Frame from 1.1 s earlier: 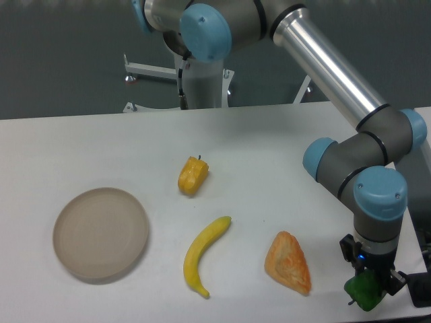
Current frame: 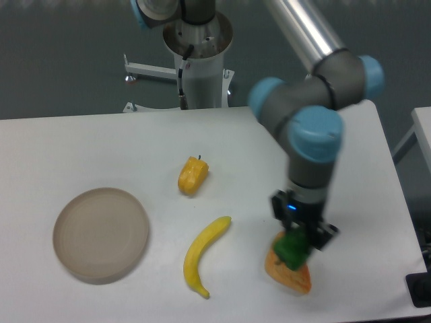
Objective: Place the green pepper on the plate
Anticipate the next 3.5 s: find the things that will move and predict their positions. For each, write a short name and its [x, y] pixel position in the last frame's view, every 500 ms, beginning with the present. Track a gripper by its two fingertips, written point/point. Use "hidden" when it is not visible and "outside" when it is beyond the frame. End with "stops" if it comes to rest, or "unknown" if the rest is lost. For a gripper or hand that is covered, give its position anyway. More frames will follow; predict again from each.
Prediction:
green pepper: [293, 248] [211, 239] [129, 229] [96, 233] stops
gripper: [309, 247]/[294, 236] [205, 217]/[190, 210] [127, 219]/[111, 214] [106, 229]/[90, 224] [107, 231]/[91, 226] [106, 231]/[90, 225] [110, 231]/[84, 222] [116, 228]/[79, 216]

